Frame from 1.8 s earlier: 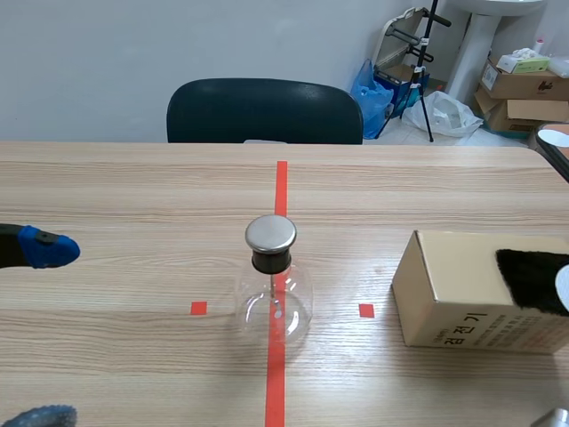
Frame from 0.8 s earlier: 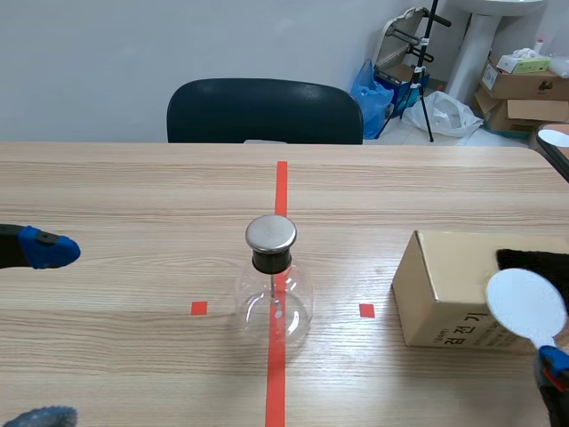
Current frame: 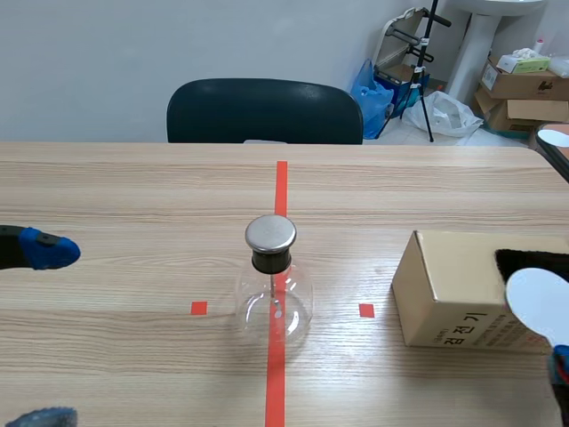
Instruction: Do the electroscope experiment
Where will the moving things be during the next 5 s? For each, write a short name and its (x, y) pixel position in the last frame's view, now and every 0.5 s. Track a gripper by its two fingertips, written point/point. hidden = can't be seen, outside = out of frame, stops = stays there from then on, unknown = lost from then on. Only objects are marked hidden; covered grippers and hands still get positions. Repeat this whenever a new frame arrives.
white round paddle: (546, 308) (564, 303) (564, 302) (566, 301) (564, 302) (563, 294) (542, 267) (494, 234) (446, 200) (413, 186) (384, 178)
robot's left gripper: (73, 258)/(66, 401) (73, 258)/(66, 401) (73, 260)/(67, 402) (73, 260)/(67, 402) (74, 261)/(68, 403) (74, 261)/(68, 403) (76, 265)/(71, 406) (101, 302)/(101, 302) (146, 306)/(146, 306) (190, 310)/(190, 310) (213, 312)/(213, 312)
robot's right gripper: (561, 361)/(562, 360) outside outside outside outside outside outside (505, 261)/(506, 260) (447, 244)/(448, 243) (430, 217)/(431, 216) (383, 224)/(383, 223)

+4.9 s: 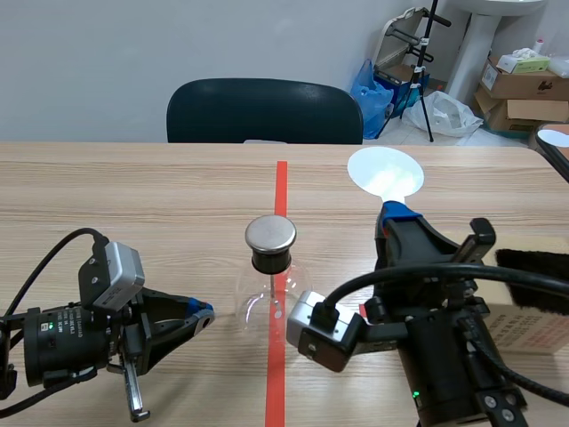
white round paddle: (386, 175) (379, 189) (374, 199) (373, 200) (373, 200) (373, 200) (373, 200) (373, 200) (373, 200) (344, 208) (296, 220)
robot's left gripper: (212, 313)/(212, 313) (215, 312)/(215, 312) (215, 312)/(215, 312) (215, 311)/(215, 311) (215, 311)/(215, 311) (215, 311)/(215, 311) (216, 301)/(216, 301) stops
robot's right gripper: (389, 218)/(389, 217) (376, 235)/(377, 234) (376, 239)/(376, 238) (376, 239)/(376, 238) (376, 239)/(376, 238) (376, 239)/(376, 238) (376, 239)/(376, 238) (376, 239)/(376, 238) (376, 239)/(376, 238) (375, 240)/(375, 239) (320, 255)/(320, 254)

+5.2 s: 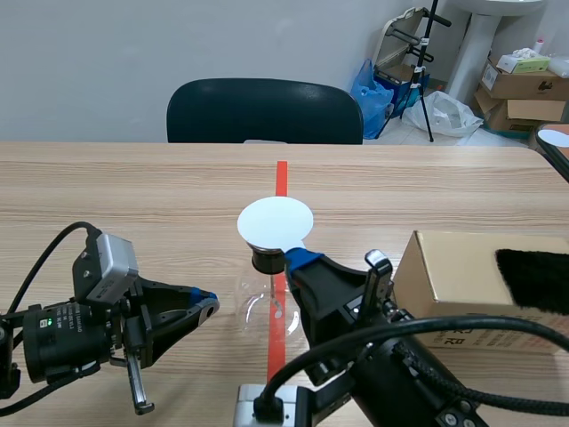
white round paddle: (276, 225) (268, 229) (268, 229) (298, 217) (384, 201) (425, 199) (389, 206) (336, 215) (284, 224) (274, 226) (288, 222)
robot's right gripper: (294, 267)/(295, 267) (287, 272)/(287, 271) (287, 272)/(287, 271) (306, 261)/(306, 261) (388, 238)/(388, 237) (425, 236)/(426, 235) (375, 239)/(376, 239) (302, 263)/(302, 263) (292, 269)/(292, 268) (292, 269)/(292, 268) (300, 265)/(300, 264)

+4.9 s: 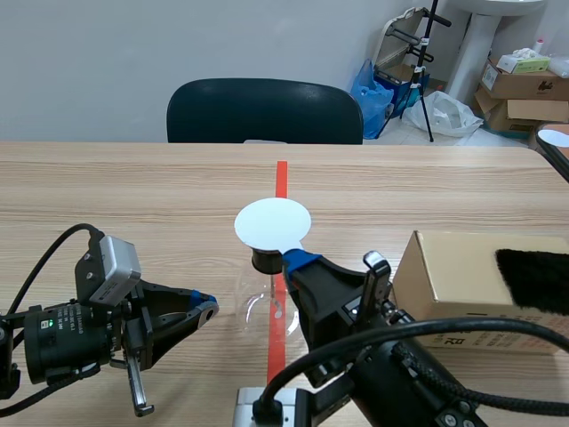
white round paddle: (274, 226) (345, 205) (410, 198) (410, 198) (408, 198) (406, 198) (406, 198) (406, 198) (406, 198) (406, 198) (400, 199)
robot's right gripper: (293, 268)/(293, 267) (354, 244)/(354, 243) (407, 236)/(407, 235) stops

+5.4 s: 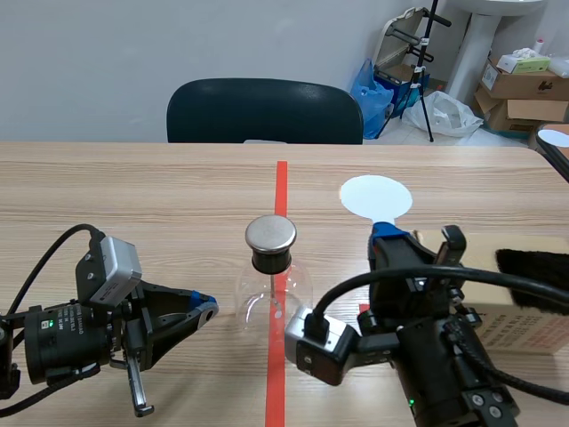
white round paddle: (377, 200) (309, 214) (275, 226) (275, 226) (275, 226) (275, 226) (275, 226) (275, 226) (275, 226) (296, 219) (354, 204)
robot's right gripper: (374, 240)/(375, 239) (312, 258)/(312, 258) (293, 268)/(293, 268) (293, 268)/(293, 268) (293, 268)/(293, 268) (293, 268)/(293, 268) (293, 268)/(293, 268) (293, 268)/(293, 268) (293, 268)/(293, 268) (296, 267)/(296, 266) (362, 242)/(362, 241)

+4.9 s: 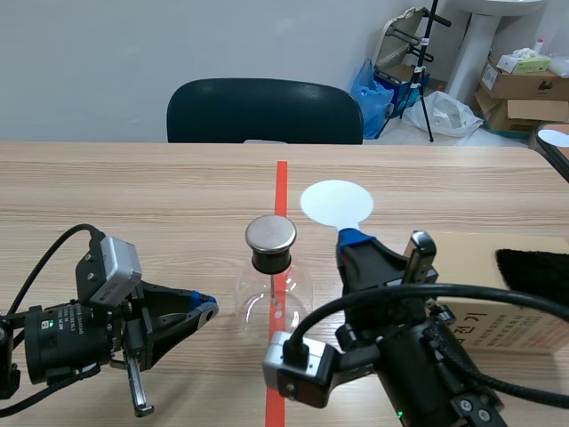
white round paddle: (338, 206) (418, 198) (391, 200) (360, 202) (295, 219) (276, 225) (276, 225) (310, 213) (396, 199) (361, 205) (326, 211)
robot's right gripper: (343, 247)/(344, 246) (413, 236)/(414, 235) (425, 236)/(425, 235) (365, 241)/(365, 241) (301, 264)/(301, 263) (294, 268)/(294, 267) (294, 268)/(294, 267) (323, 254)/(323, 253) (394, 237)/(395, 236) (420, 236)/(421, 235) (361, 242)/(361, 241)

